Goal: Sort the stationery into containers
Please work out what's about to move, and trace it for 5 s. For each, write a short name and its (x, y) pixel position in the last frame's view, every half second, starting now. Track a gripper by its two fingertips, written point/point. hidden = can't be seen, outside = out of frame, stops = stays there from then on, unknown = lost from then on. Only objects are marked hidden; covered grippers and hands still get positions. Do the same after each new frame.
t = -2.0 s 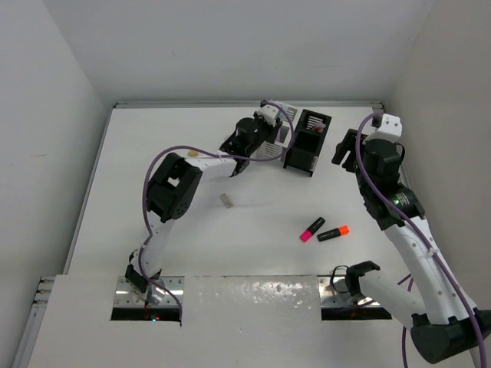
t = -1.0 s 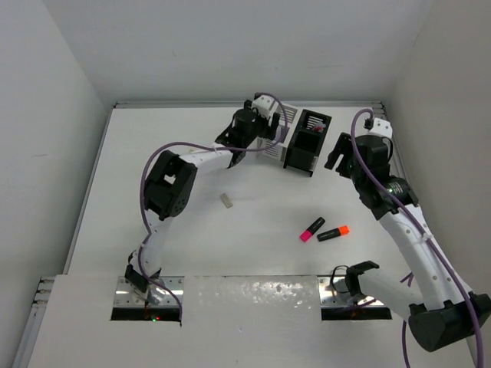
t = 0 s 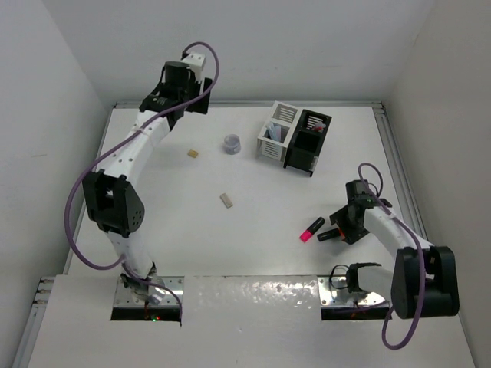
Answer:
orange-capped black highlighter: (333, 233) (338, 231) (338, 169) hidden (275, 112) (281, 130) (280, 140) stops
pink-capped black highlighter: (312, 229) (312, 229) (312, 229) (312, 229) (312, 229) (312, 229) (312, 229) (312, 229) (306, 209) (295, 172) (284, 136)
robot's left gripper: (184, 96)/(206, 102) (168, 96)/(191, 100) (156, 101)/(177, 104) (143, 110)/(164, 111) (143, 115)/(163, 114) (140, 116)/(160, 116) (132, 114)/(154, 114) (136, 113)/(156, 111) (129, 124)/(148, 119) (115, 124)/(133, 116) (118, 125)/(135, 118)
robot's right gripper: (333, 226)/(343, 239) (343, 233)/(344, 234) (343, 159)/(348, 162) (268, 121)/(273, 120) (273, 112)/(278, 110) (280, 128)/(284, 126) (277, 122)/(294, 116) (298, 172)/(317, 181) (306, 217)/(323, 227) (317, 227)/(318, 227) (292, 132)/(297, 132)

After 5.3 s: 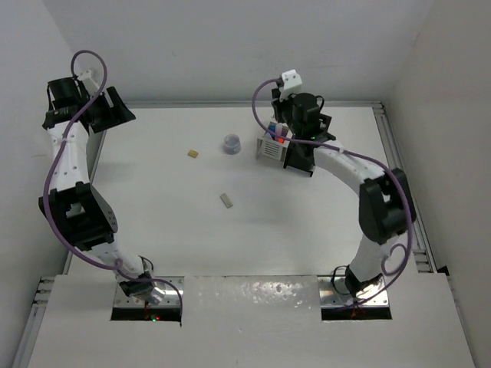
pink-capped black highlighter: (278, 117) (276, 125) hidden hidden (282, 133) (285, 132) (285, 132) (285, 132) hidden hidden hidden
robot's right gripper: (275, 100)/(279, 99) (272, 111)/(276, 109) (275, 123)/(279, 122) (277, 124)/(281, 122) (272, 121)/(288, 115) (275, 101)/(286, 99) (281, 115)/(297, 115) (285, 117)/(291, 118) (283, 116)/(287, 116) (278, 119)/(283, 118) (271, 124)/(284, 120)

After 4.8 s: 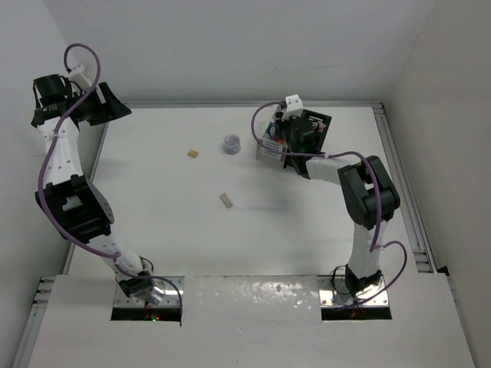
robot's left gripper: (115, 114)/(130, 110) (116, 113)/(130, 109) (111, 120)/(127, 115) (116, 124)/(133, 119) (115, 124)/(132, 120) (114, 130)/(132, 125) (114, 131)/(132, 126) (114, 134)/(132, 128) (117, 135)/(136, 130) (184, 151)/(199, 155) (184, 153)/(196, 156)
robot's right gripper: (276, 119)/(281, 118) (265, 120)/(285, 113) (220, 136)/(231, 129) (226, 206)/(238, 196) (231, 198)/(231, 198) (253, 162)/(254, 161) (300, 137)/(301, 136) (304, 139)/(306, 138) (298, 140)/(314, 135) (292, 126)/(310, 121) (288, 137)/(307, 132)

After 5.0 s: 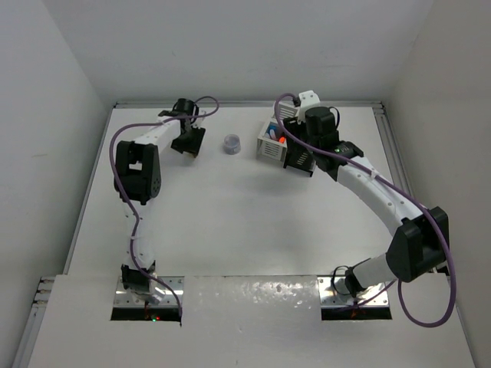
small tan eraser: (193, 153) (193, 153) (193, 153) (205, 130) (224, 140) hidden hidden hidden hidden hidden hidden
robot's left gripper: (184, 153)/(196, 156) (187, 154)/(198, 157) (192, 154)/(199, 156) (202, 128)/(206, 133) (222, 136)/(224, 143) (227, 140)/(228, 147) (226, 140)/(229, 148) (201, 126)/(218, 142) (192, 126)/(214, 137) (218, 130)/(239, 140) (223, 132)/(242, 143)
robot's right gripper: (288, 137)/(307, 132) (290, 137)/(308, 132) (290, 138)/(308, 132) (277, 125)/(291, 124) (236, 130)/(247, 131) (228, 140)/(236, 143) (226, 141)/(227, 141) (301, 119)/(302, 119) (313, 139)/(314, 139) (302, 139)/(317, 137) (304, 135)/(322, 133)

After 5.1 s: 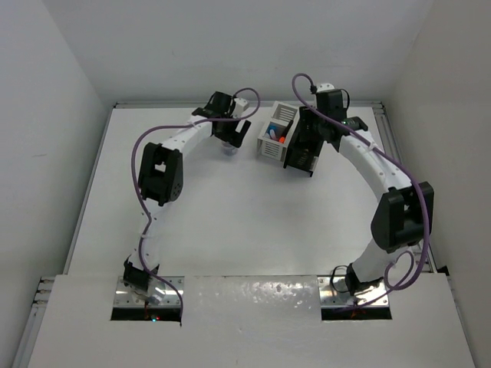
small clear round jar: (230, 146) (231, 141) (232, 123) hidden hidden hidden hidden hidden hidden hidden hidden
robot's left gripper: (222, 134)/(242, 145) (226, 145)/(237, 152) (232, 105)/(246, 111) (268, 93)/(281, 101) (277, 107)/(289, 115) (278, 107)/(290, 115) (277, 106)/(292, 117) (274, 103)/(293, 117) (230, 75)/(255, 86) (173, 131)/(198, 136) (165, 141)/(191, 145)
robot's right gripper: (304, 134)/(322, 132) (306, 138)/(324, 136) (310, 138)/(329, 137) (319, 143)/(338, 144) (323, 147)/(343, 148) (325, 150)/(345, 150) (325, 152)/(345, 152) (326, 152)/(346, 153) (337, 151)/(364, 158) (350, 175)/(375, 189) (353, 176)/(376, 191)

